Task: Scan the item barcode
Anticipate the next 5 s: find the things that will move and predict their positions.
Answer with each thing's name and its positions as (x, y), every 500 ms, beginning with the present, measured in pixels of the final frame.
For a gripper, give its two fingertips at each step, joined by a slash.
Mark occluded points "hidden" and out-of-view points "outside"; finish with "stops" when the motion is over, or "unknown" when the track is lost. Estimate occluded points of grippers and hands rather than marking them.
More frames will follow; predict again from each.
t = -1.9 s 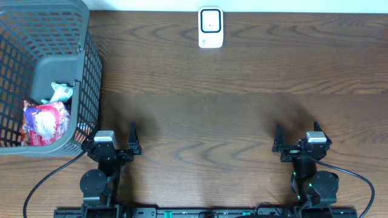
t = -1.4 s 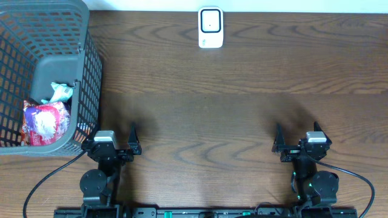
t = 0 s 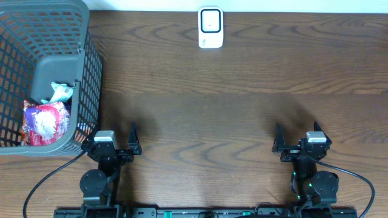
robot's left gripper: (100, 124)/(133, 124) (100, 124)/(133, 124) (100, 124)/(133, 124) (100, 124)/(133, 124) (108, 114)/(145, 130) (105, 73)/(143, 91) (107, 22)/(141, 37) (23, 23)/(48, 6) (7, 73)/(34, 49) (30, 103)/(51, 79) (39, 119)/(57, 96)

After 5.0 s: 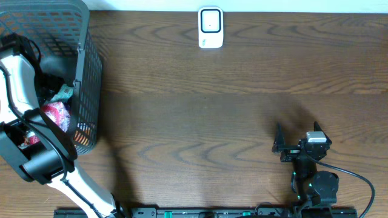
pink and purple packet: (47, 124) (45, 119) (35, 83) (66, 46) (169, 69) (224, 91) (232, 97) stops
robot's left gripper: (39, 119)/(57, 96) (53, 116)/(55, 115) (6, 77)/(7, 74) outside (204, 50)/(207, 50) (227, 87)/(237, 90) (217, 53)/(235, 57) (51, 24)/(75, 12) (29, 73)/(49, 52) (26, 89)/(50, 76) (41, 86)/(67, 82)

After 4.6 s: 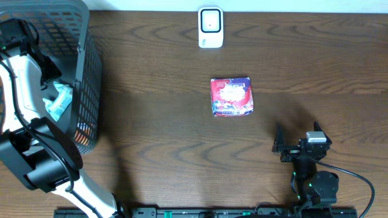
pink and purple packet: (232, 97) (232, 97) (232, 97) (232, 97) (232, 97) (232, 97) (232, 97) (235, 97) (239, 96) (249, 94) (259, 92)
small teal packet: (58, 100) (59, 102) (60, 104) (48, 76) (70, 29) (147, 38) (185, 79) (207, 96) (206, 98) (213, 97) (226, 95)
robot's left gripper: (22, 88)/(48, 77) (46, 89)/(70, 86) (61, 101)/(77, 99) (60, 86)/(63, 85) outside (164, 40)/(167, 39) (195, 85)/(198, 85) (228, 85)/(231, 85) (192, 88)/(195, 88) (223, 93)/(226, 92) (227, 90)/(230, 90)

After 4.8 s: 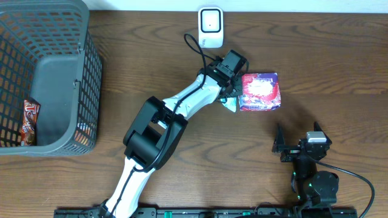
small teal packet: (228, 96) (224, 94) (220, 93) (216, 91) stops
red-brown candy bar: (29, 123) (29, 123) (29, 123) (29, 123) hidden hidden hidden hidden (41, 110) (89, 106) (137, 101)
robot's left gripper: (232, 89)/(235, 89) (219, 89)/(222, 89) (197, 63)/(224, 61) (54, 12)/outside outside/(34, 57) (9, 103)/(39, 98) (14, 117)/(42, 114) (35, 119)/(39, 119) (35, 90)/(37, 89) (44, 15)/(45, 15) (163, 46)/(164, 46)

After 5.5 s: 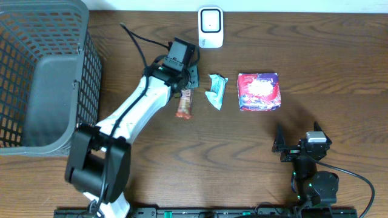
small orange and white pack: hidden (82, 134) (82, 134) (82, 134) (82, 134) (82, 134) hidden hidden (56, 27) (162, 54) hidden
robot's left gripper: (181, 76)/(196, 76) (131, 16)/(166, 15) outside/(14, 39) (40, 122)/(58, 96) (63, 129)/(75, 101) (75, 140)/(84, 113) (84, 131)/(85, 129) (38, 93)/(38, 90) (70, 24)/(73, 22) (172, 58)/(176, 59) (162, 82)/(174, 85)

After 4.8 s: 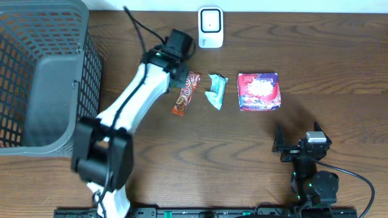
pink and purple packet: (259, 92) (259, 92) (259, 92) (259, 92) (259, 92) (259, 92) (259, 92) (259, 92) (259, 92) (267, 87) (306, 73)
robot's left gripper: (167, 76)/(171, 77) (154, 82)/(180, 87) (130, 71)/(165, 69) (117, 100)/(154, 97) stops
robot's right gripper: (280, 124)/(313, 122) (280, 124)/(313, 122) (280, 124)/(313, 122) (281, 122)/(315, 121) (271, 143)/(289, 119) (278, 97)/(313, 91) (271, 78)/(303, 75) (282, 76)/(309, 77) (270, 88)/(284, 92) (273, 89)/(273, 89) (332, 61)/(333, 61)

